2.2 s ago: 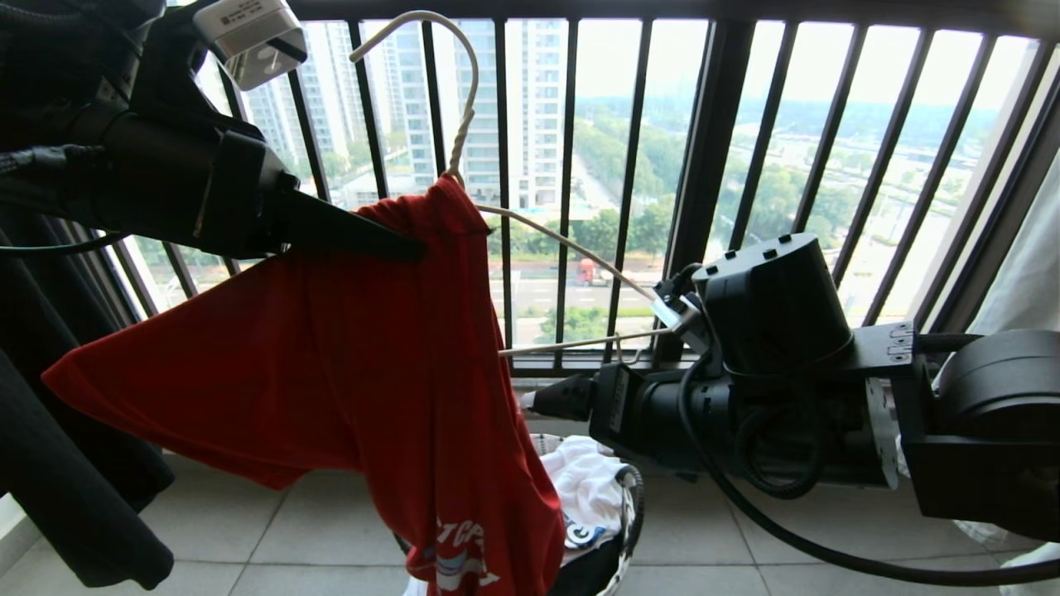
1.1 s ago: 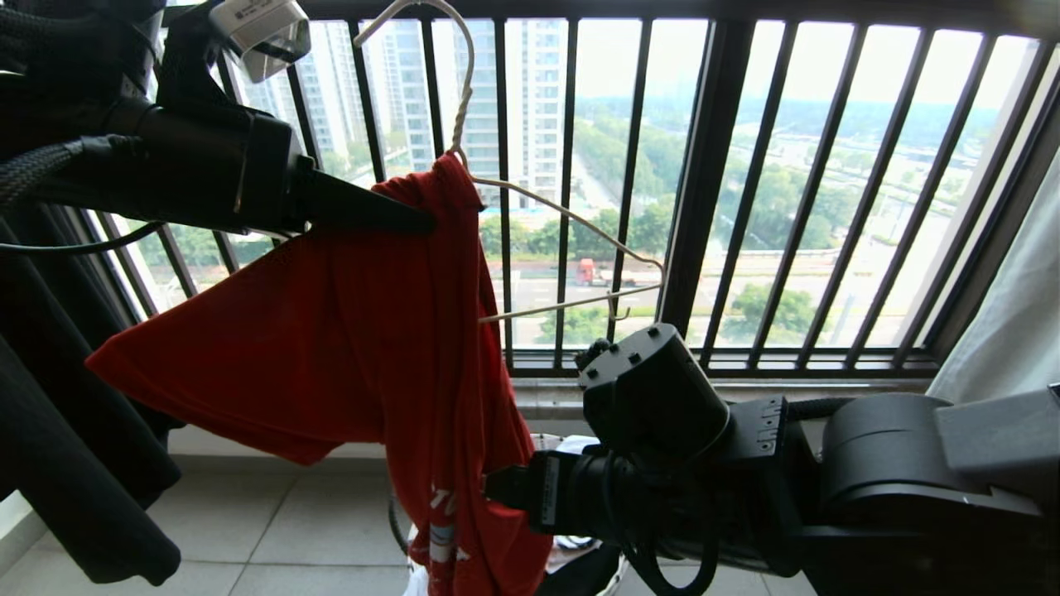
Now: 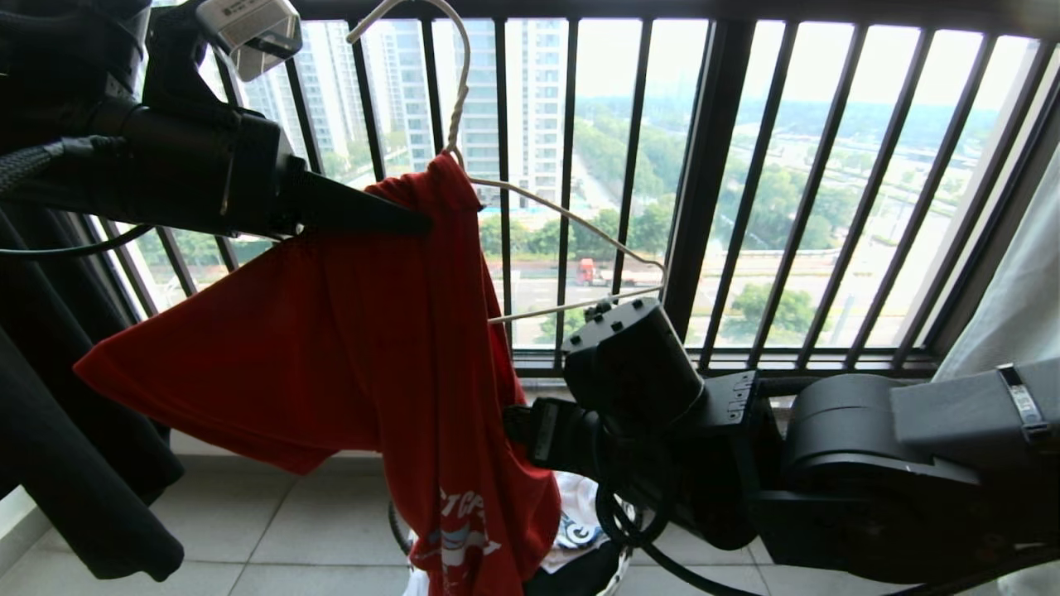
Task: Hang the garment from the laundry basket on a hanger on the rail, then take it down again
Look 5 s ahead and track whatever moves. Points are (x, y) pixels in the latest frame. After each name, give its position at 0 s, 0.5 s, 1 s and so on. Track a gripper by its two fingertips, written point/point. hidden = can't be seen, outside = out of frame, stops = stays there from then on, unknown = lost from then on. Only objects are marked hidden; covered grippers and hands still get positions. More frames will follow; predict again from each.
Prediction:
red T-shirt: (361, 371) (363, 371) (368, 366) (373, 362) (383, 358) (392, 358) (409, 362) (434, 371) (458, 380) (480, 388) (489, 392)
white wire hanger: (455, 220) (454, 220) (443, 214) (432, 207) (427, 208) (428, 211) (435, 221) (447, 238) (460, 256) (479, 275) (493, 287)
robot's left gripper: (422, 221)/(424, 219) (421, 219)/(423, 218) (408, 205)/(410, 204) (401, 199)/(403, 198) (398, 203)/(400, 201) (397, 202)/(398, 200) (403, 209)/(404, 207) (417, 218)/(419, 217) (443, 247)/(445, 246) (472, 274)/(474, 274) (478, 277)/(480, 277)
robot's right gripper: (504, 414)/(596, 429) (516, 423)/(608, 421) (561, 412)/(657, 397) (597, 400)/(670, 389) (640, 369)/(643, 369) (654, 349)/(656, 349) (667, 332)/(669, 332) (689, 315)/(690, 315) (700, 299)/(701, 299) (703, 278)/(704, 278) (674, 231)/(676, 231)

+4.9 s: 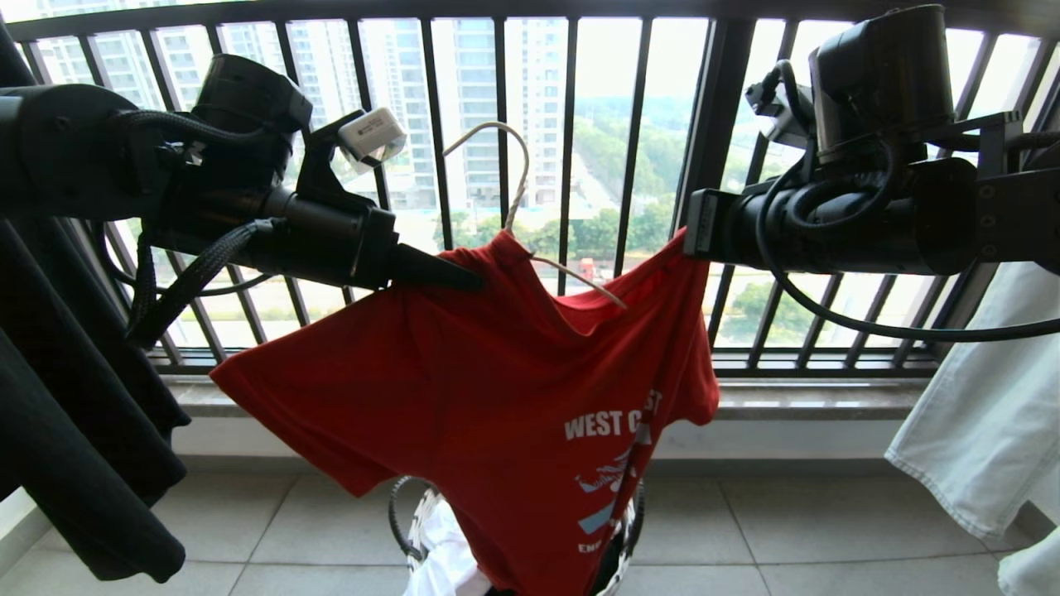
red T-shirt: (495, 394) (473, 388) (471, 381) (478, 383) (474, 384) (465, 382) (460, 383) (464, 388) (470, 394) (479, 399) (493, 398)
white wire hanger: (494, 290) (491, 279) (486, 273) (487, 279) (485, 281) (476, 275) (470, 275) (474, 284) (486, 292) (506, 299) (519, 298)
robot's left gripper: (479, 280)/(482, 279) (469, 267)/(472, 267) (466, 254)/(469, 253) (471, 261)/(474, 260) (469, 262)/(472, 262) (458, 255)/(461, 255) (449, 255)/(453, 256) (457, 264)/(462, 265) (466, 271)/(471, 272) (494, 277)/(499, 278) (502, 279)/(507, 280)
robot's right gripper: (687, 238)/(689, 238) (656, 233)/(657, 233) (643, 234)/(644, 234) (613, 226)/(615, 226) (604, 227)/(606, 227) (641, 213)/(643, 213) (641, 219)/(643, 219) (595, 250)/(597, 250) (551, 247)/(553, 247) (557, 225)/(559, 225) (576, 173)/(578, 172)

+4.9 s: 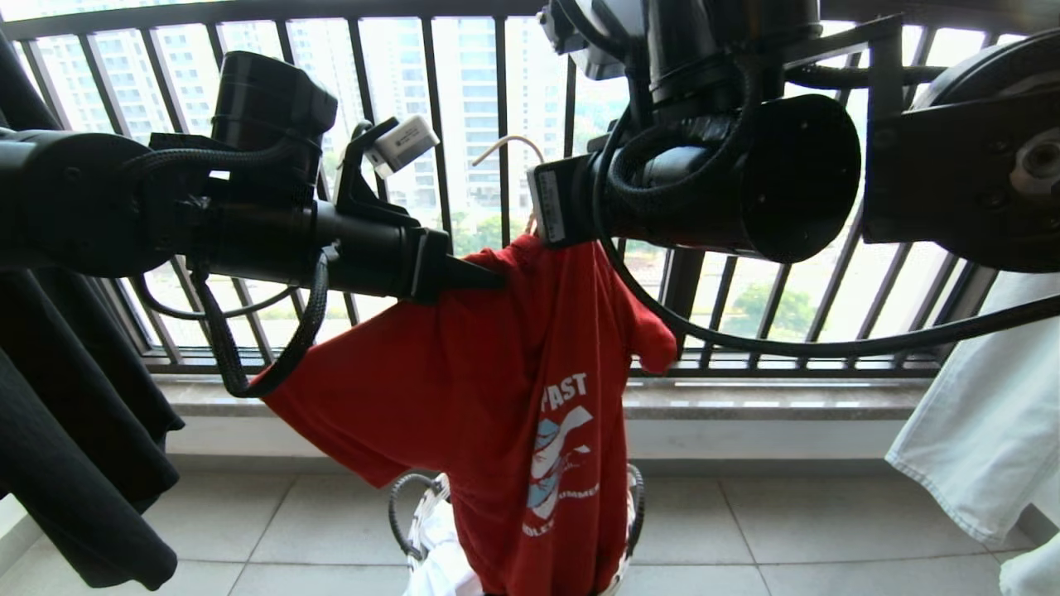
red T-shirt: (492, 399) (498, 395) (508, 391) (511, 389) (514, 387) (521, 385) (528, 376) (530, 368) (526, 364) (508, 343) (478, 316)
white wire hanger: (518, 298) (521, 295) (528, 283) (532, 275) (537, 267) (543, 265) (545, 251) (543, 236) (539, 226) (507, 198) (480, 176)
robot's left gripper: (502, 279)/(506, 279) (501, 277)/(505, 278) (515, 265)/(520, 265) (518, 254)/(523, 255) (519, 254)/(523, 255) (527, 258)/(531, 259) (530, 228)/(535, 228) (527, 218)/(532, 218) (522, 210)/(527, 210) (492, 183)/(497, 182) (457, 151)/(461, 149)
robot's right gripper: (564, 191)/(566, 190) (605, 181)/(607, 180) (622, 151)/(624, 150) (619, 116)/(621, 115) (618, 129)/(619, 128) (607, 131)/(608, 130) (601, 152)/(603, 150) (605, 168)/(607, 167) (576, 191)/(578, 190) (544, 218)/(600, 178) (538, 237)/(622, 175)

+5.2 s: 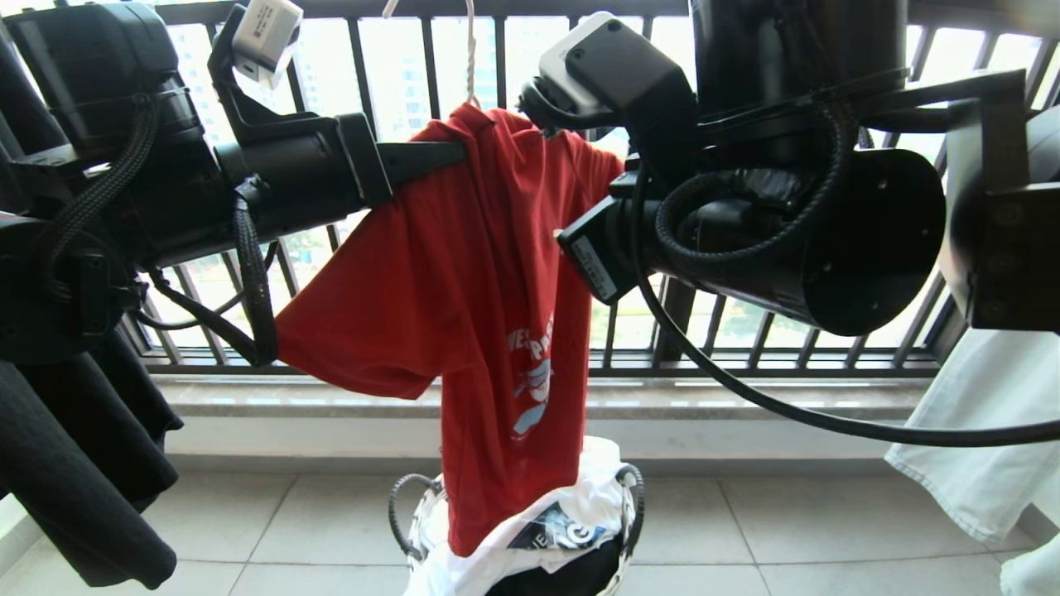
red T-shirt: (465, 305) (492, 329) (494, 357) (481, 354) (475, 348) (472, 344) (471, 342) (469, 340) (465, 336) stops
white wire hanger: (472, 169) (483, 183) (480, 208) (473, 205) (470, 192) (467, 186) (465, 183) (462, 179) (460, 172) (457, 167) (454, 162)
robot's left gripper: (457, 149)/(461, 147) (465, 160)/(468, 158) (455, 193)/(456, 192) (449, 191)/(449, 189) (441, 174)/(441, 171) (440, 170)/(440, 168) (438, 168)/(439, 165) (436, 162)/(436, 160) (431, 155)/(431, 152) (430, 154)/(430, 151) (427, 145)/(428, 142)
robot's right gripper: (564, 233)/(631, 183) (687, 228)/(688, 227) (731, 262)/(733, 261) (723, 286)/(725, 285) (651, 270)/(668, 261) (575, 200)/(643, 192) (512, 105)/(610, 162) (476, 120)/(580, 191) (521, 137)/(561, 165) (535, 152)/(537, 153) (501, 174)/(503, 175)

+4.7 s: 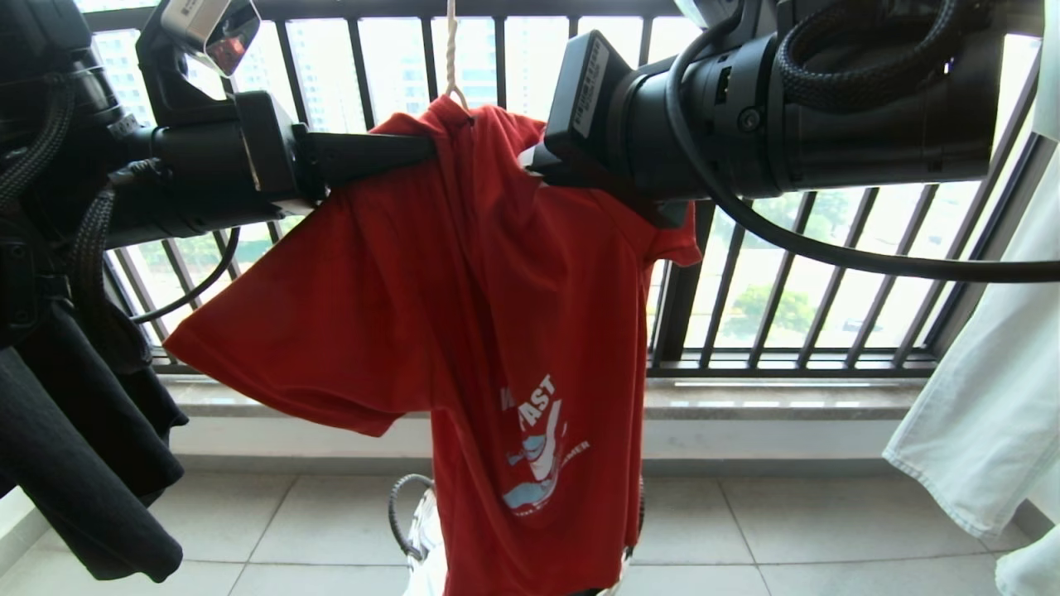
red T-shirt: (467, 331) (466, 326) (467, 329) (464, 328) (462, 328) (439, 314) (435, 303) (433, 305) (426, 301) (429, 302) (448, 305)
white wire hanger: (455, 166) (452, 159) (454, 160) (455, 162) (455, 162) (453, 157) (447, 144) (441, 135) (435, 131) (434, 134) (443, 149)
robot's left gripper: (428, 148)/(429, 145) (426, 141)/(427, 137) (427, 139)/(428, 136) (428, 142)/(429, 138) (429, 142)/(430, 138) (425, 137)/(426, 133) (419, 124)/(420, 120) (414, 116)/(415, 112) (408, 110)/(409, 106) (402, 108)/(403, 104) (417, 132)/(418, 128)
robot's right gripper: (520, 165)/(522, 166) (488, 170)/(490, 171) (484, 192)/(487, 194) (475, 238)/(478, 239) (477, 248)/(479, 249) (471, 248)/(556, 274) (571, 124)/(674, 174) (530, 127)/(637, 172) (513, 179)/(602, 208) (553, 213)/(558, 214) (588, 128)/(591, 129)

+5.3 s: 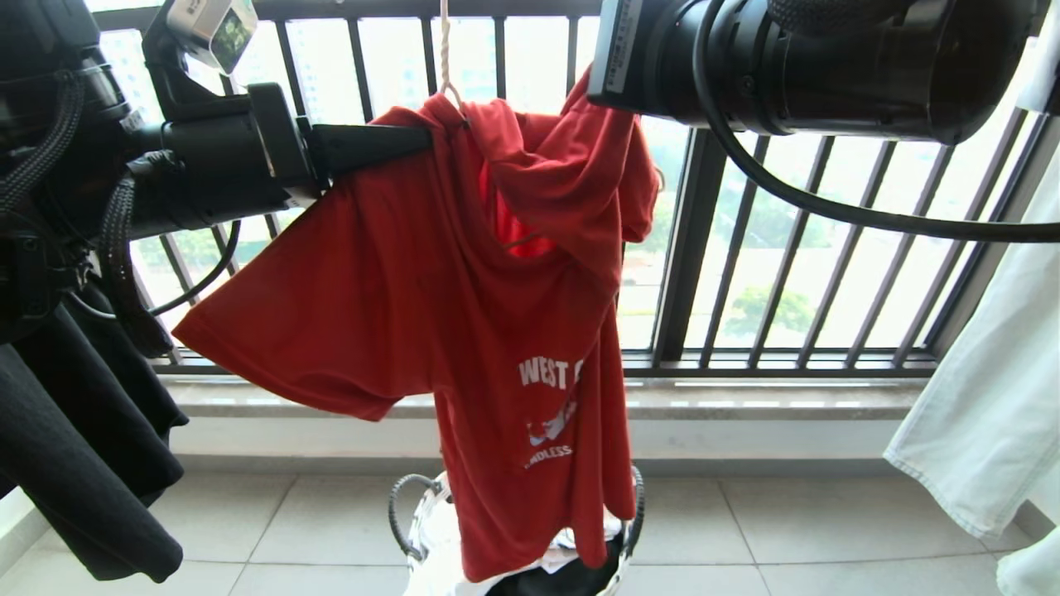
red T-shirt: (464, 305) (498, 297) (505, 303) (449, 322) (432, 315) (431, 313) (431, 312) (431, 312) (435, 313) (447, 318) (454, 321)
white wire hanger: (452, 161) (471, 171) (479, 175) (464, 166) (450, 153) (448, 149) (446, 148) (445, 148) (449, 152) (460, 164) (467, 171)
robot's left gripper: (425, 139)/(426, 136) (444, 159)/(445, 156) (459, 169)/(460, 166) (438, 143)/(439, 140) (419, 128)/(420, 125) (417, 127)/(418, 124) (416, 126)/(417, 123) (416, 125)/(417, 122) (416, 126)/(418, 123) (424, 136)/(426, 134) (446, 152)/(448, 150)
robot's right gripper: (602, 75)/(604, 76) (623, 16)/(625, 16) (632, 17)/(634, 17) (562, 53)/(622, 58) (553, 99)/(654, 100) (507, 205)/(620, 173) (489, 213)/(599, 156) (509, 199)/(566, 167) (544, 163)/(546, 162) (558, 116)/(560, 115) (549, 73)/(552, 71)

